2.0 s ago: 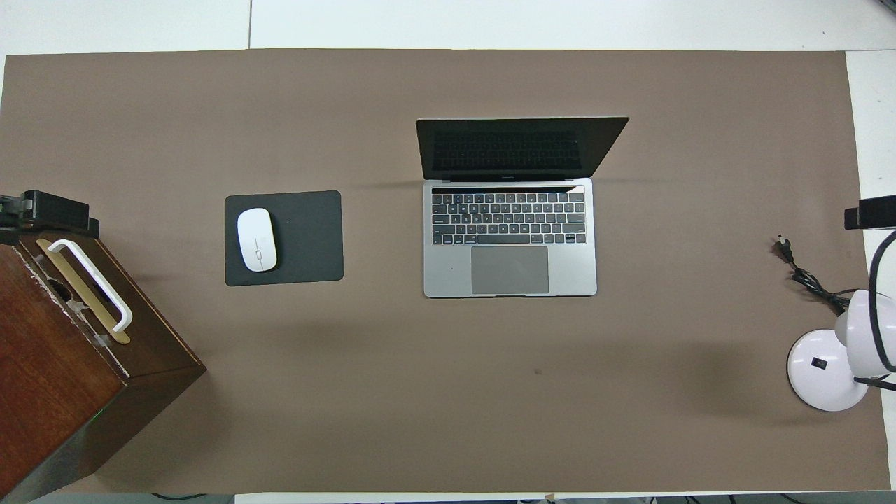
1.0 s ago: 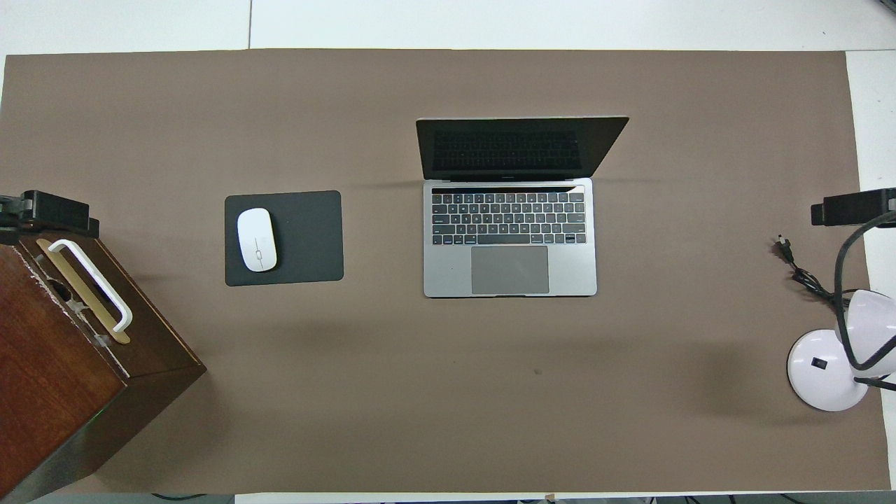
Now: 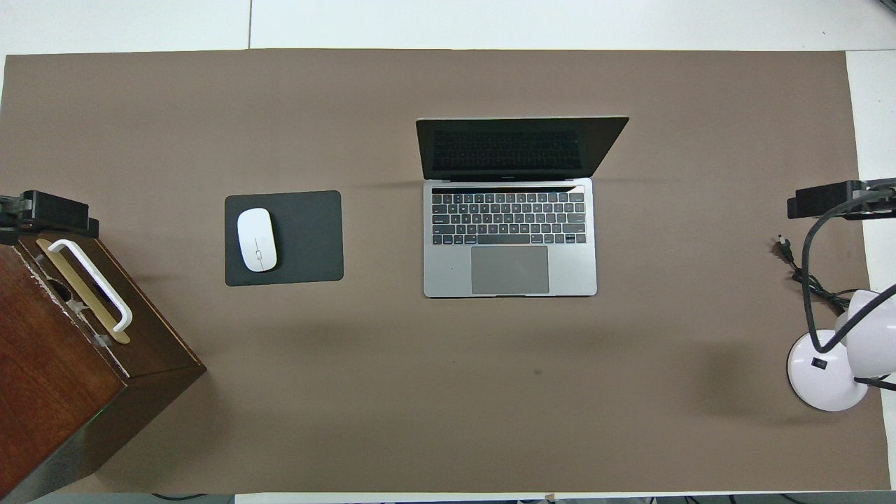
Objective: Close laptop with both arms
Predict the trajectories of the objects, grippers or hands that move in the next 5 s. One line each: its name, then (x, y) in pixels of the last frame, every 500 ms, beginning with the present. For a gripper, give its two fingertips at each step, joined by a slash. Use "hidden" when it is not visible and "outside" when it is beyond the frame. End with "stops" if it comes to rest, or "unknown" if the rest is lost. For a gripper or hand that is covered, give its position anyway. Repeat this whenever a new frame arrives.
robot's left gripper: (90, 228)/(12, 234) (73, 232)/(48, 234) (66, 230)/(66, 230) (132, 228)/(131, 228) (233, 241)/(233, 241) (337, 255)/(336, 255) (407, 258)/(407, 258) (434, 260)/(434, 260) stops
robot's right gripper: (876, 211)/(796, 210) (882, 215)/(802, 214) outside/(836, 188) (857, 122)/(843, 123) (824, 83)/(823, 83) (753, 51)/(753, 51) (663, 52)/(662, 52) (641, 53)/(640, 53) (598, 65)/(597, 65) (577, 79)/(576, 79) (563, 120)/(562, 120)

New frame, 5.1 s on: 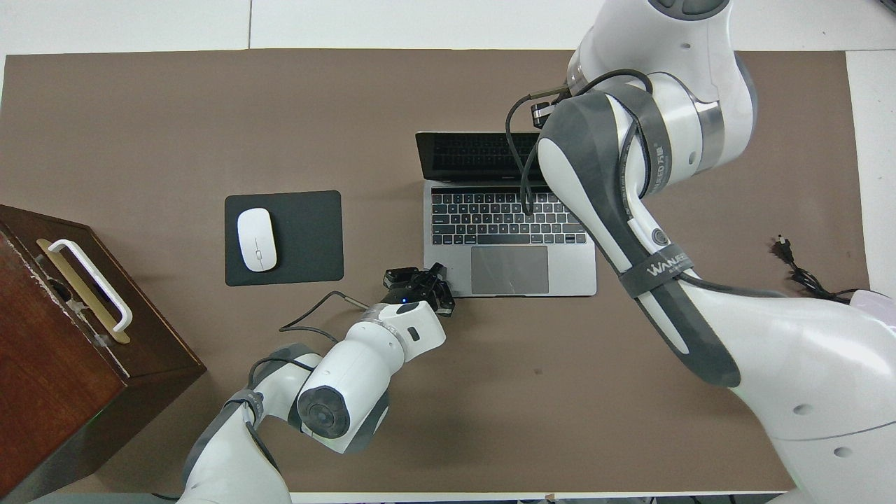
silver laptop: (515, 213) (514, 228) (514, 233) stops
robot's right gripper: (561, 130)/(561, 130) (551, 171)/(551, 171) (549, 208)/(548, 208) (546, 222)/(545, 222) (543, 228)/(543, 228) (541, 231)/(541, 231) (541, 230)/(541, 230) (586, 184)/(585, 184) (712, 139)/(701, 139) (812, 145)/(747, 145) (836, 172)/(765, 165)

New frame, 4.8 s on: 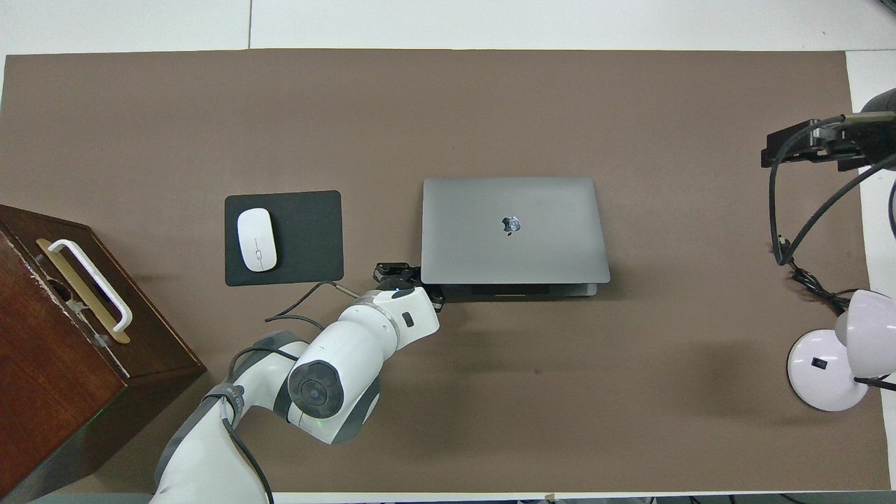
robot's left gripper: (427, 264)/(426, 264) (409, 268)/(409, 268) (389, 283)/(388, 283) (375, 283)/(374, 283) (348, 284)/(347, 283) (309, 282)/(308, 282) (232, 272)/(231, 272) (138, 260)/(138, 260) (88, 252)/(38, 254) (90, 243)/(12, 246) (82, 212)/(2, 216)
robot's right gripper: (838, 162)/(766, 158) (838, 184)/(766, 177) (864, 191)/(788, 183) (873, 191)/(795, 183) (874, 192)/(796, 184) (872, 193)/(794, 185) (870, 195)/(793, 187) (869, 195)/(792, 187) (868, 196)/(791, 188) (877, 198)/(801, 190) (880, 201)/(802, 193)

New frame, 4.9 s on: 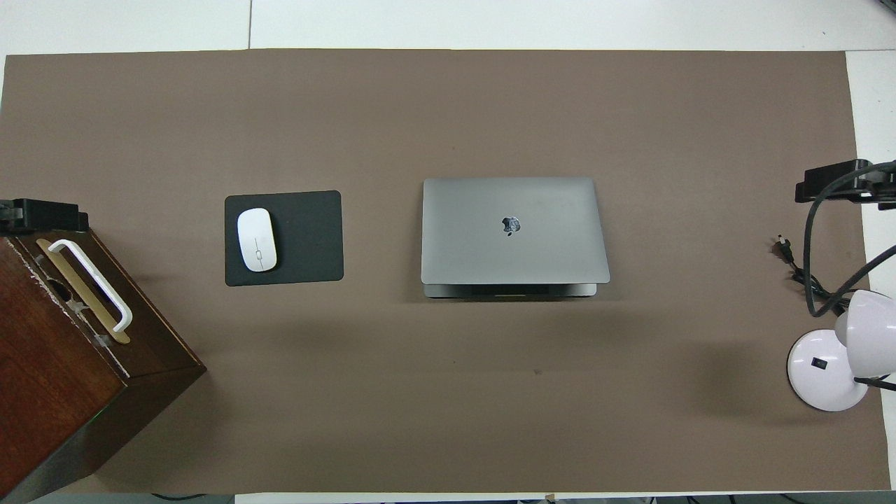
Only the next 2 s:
robot's left gripper: (79, 218)/outside (92, 208)/(15, 212) (88, 231)/(10, 235) stops
robot's right gripper: (879, 201)/(802, 193) (885, 201)/(807, 194) (891, 200)/(813, 193) (892, 199)/(814, 191) outside/(832, 179)

